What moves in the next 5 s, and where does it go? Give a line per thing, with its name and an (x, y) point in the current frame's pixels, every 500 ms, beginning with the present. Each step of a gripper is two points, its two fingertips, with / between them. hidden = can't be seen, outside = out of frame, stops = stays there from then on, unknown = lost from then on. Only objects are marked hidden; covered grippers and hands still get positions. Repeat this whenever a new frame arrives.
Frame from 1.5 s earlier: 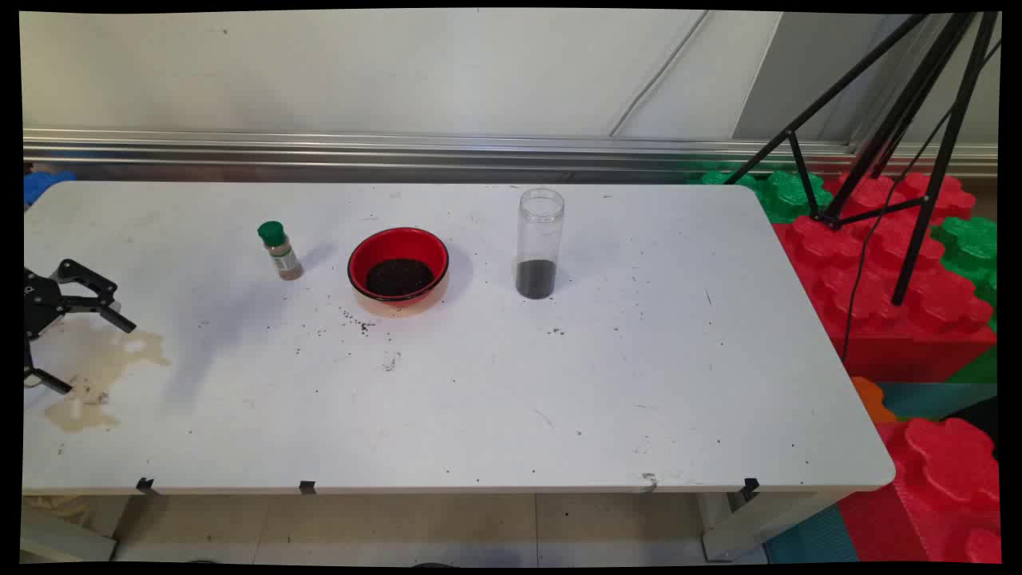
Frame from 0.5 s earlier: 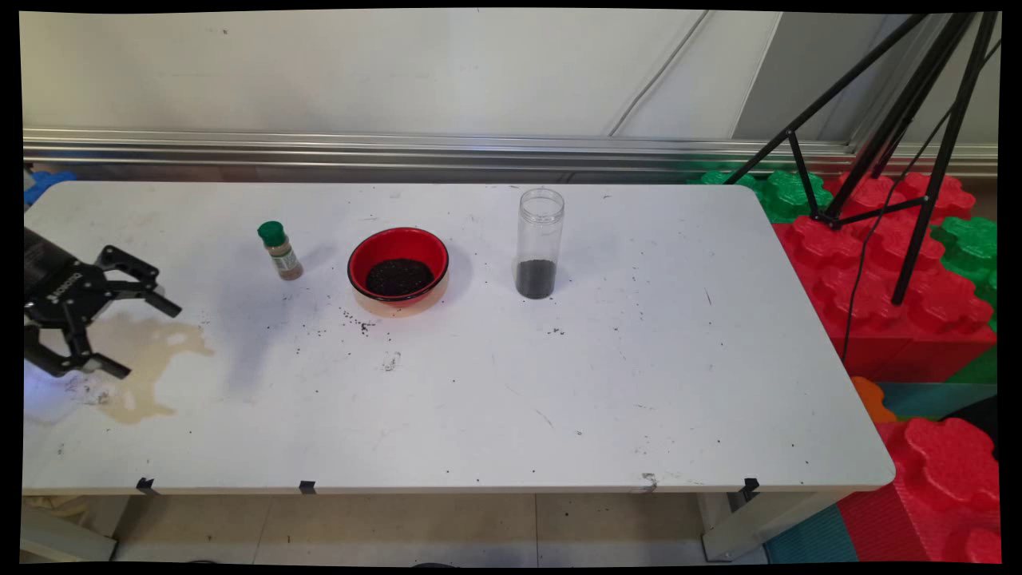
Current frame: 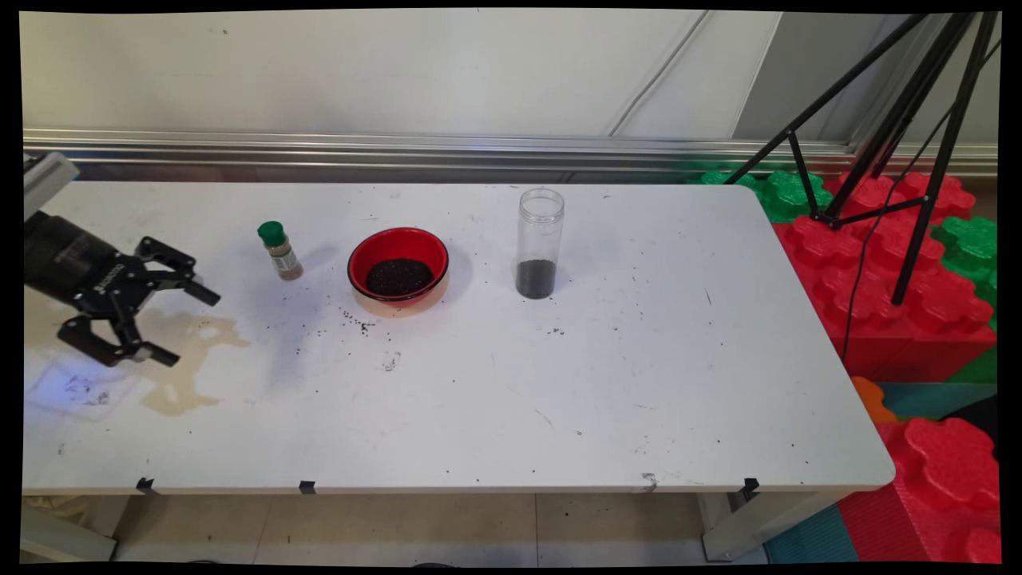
black two-finger gripper: (217, 300)/(176, 361) (244, 288)/(211, 348) (271, 275)/(246, 334) (291, 265)/(270, 322) (313, 256)/(299, 310) (348, 240)/(339, 293) (388, 225)/(386, 278) (425, 221)/(428, 269) (458, 221)/(465, 267) (485, 227)/(493, 272) (504, 230)/(514, 277)

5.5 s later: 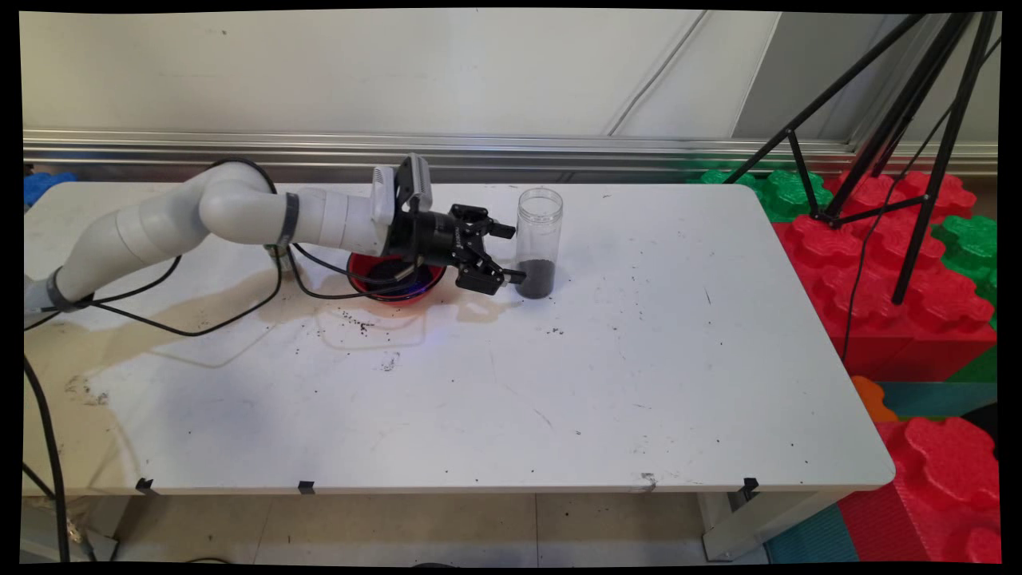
clear plastic jar: (538, 244) (538, 244) (538, 244) (538, 244) (538, 242) (529, 224) (518, 204) (500, 180) (474, 159) (450, 153) (431, 162)
black two-finger gripper: (514, 233)/(525, 278) (524, 232)/(536, 276) (532, 232)/(545, 276) (541, 234)/(551, 272) (543, 234)/(551, 264) (535, 216)/(542, 247) (525, 198)/(531, 229) (507, 174)/(512, 206) (481, 153)/(487, 186) (458, 146)/(462, 178) (440, 152)/(443, 184)

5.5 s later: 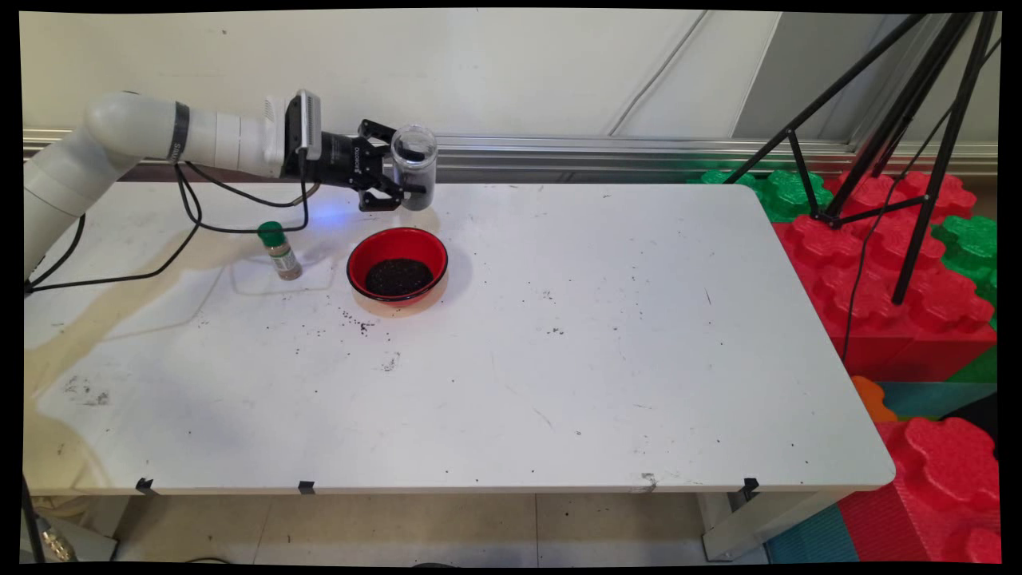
clear plastic jar: (414, 169) (407, 171) (399, 176) (393, 183) (392, 188) (393, 188) (392, 183) (387, 178) stops
black two-finger gripper: (423, 157)/(425, 190) (419, 158)/(418, 189) (413, 161)/(411, 190) (408, 165)/(406, 193) (409, 170)/(405, 196) (411, 170)/(406, 196) (411, 166)/(406, 193) (406, 163)/(401, 189) stops

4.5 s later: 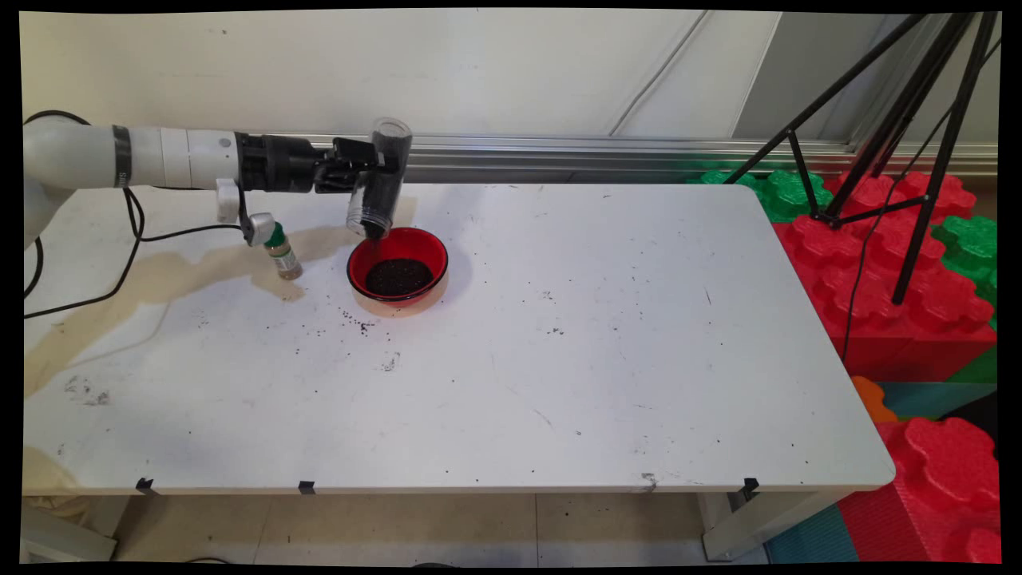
clear plastic jar: (380, 179) (384, 179) (390, 179) (398, 176) (406, 174) (409, 172) (411, 169) (412, 164) (410, 160) stops
black two-finger gripper: (399, 166)/(396, 188) (403, 167)/(399, 188) (410, 169)/(406, 188) (418, 167)/(412, 186) (425, 166)/(418, 184) (428, 164)/(423, 182) (431, 161)/(425, 178) (433, 156)/(426, 172) (430, 153)/(425, 166) (427, 153)/(421, 162) (426, 155)/(419, 159)

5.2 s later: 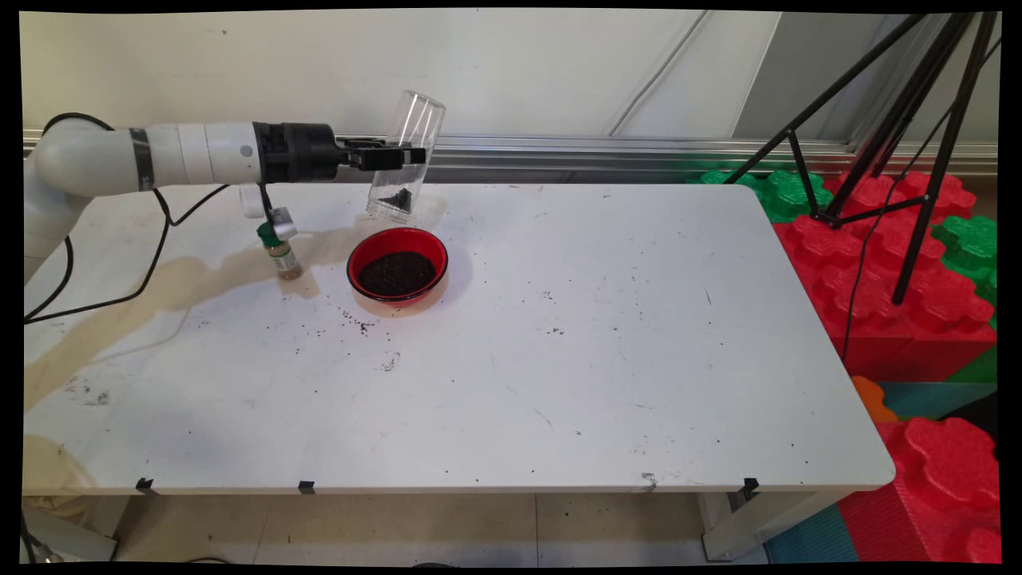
clear plastic jar: (406, 157) (405, 159) (404, 160) (403, 161) (402, 159) (399, 159) (395, 162) (391, 167) (389, 174) (386, 181) (385, 184)
black two-finger gripper: (426, 157)/(418, 158) (426, 160)/(415, 155) (426, 164)/(411, 152) (424, 165)/(410, 151) (422, 160)/(411, 154) (418, 154)/(411, 163) (414, 151)/(409, 169) (410, 150)/(405, 175) (408, 155)/(403, 184) (406, 158)/(401, 194) (406, 161)/(400, 200)

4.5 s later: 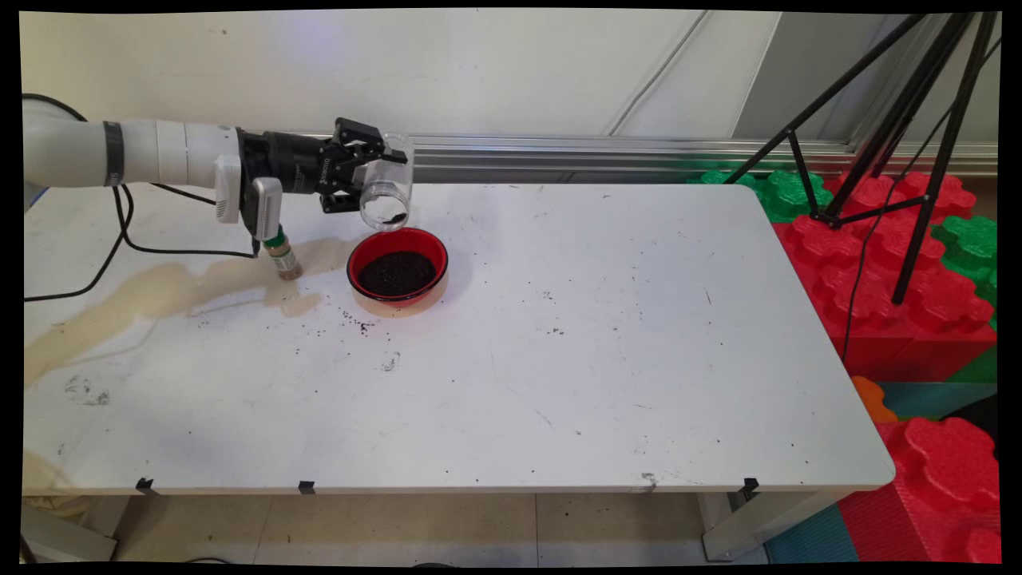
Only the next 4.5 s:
clear plastic jar: (386, 180) (385, 183) (384, 186) (385, 192) (396, 211) (401, 231) (385, 262) (367, 287) (348, 309) (329, 330)
black two-finger gripper: (406, 158)/(401, 193) (406, 161)/(400, 200) (406, 164)/(400, 206) (407, 171)/(401, 216) (415, 193)/(410, 240) (418, 216)/(413, 265) (400, 242)/(396, 296) (382, 267)/(378, 320) (364, 292)/(358, 339) (345, 316)/(338, 359)

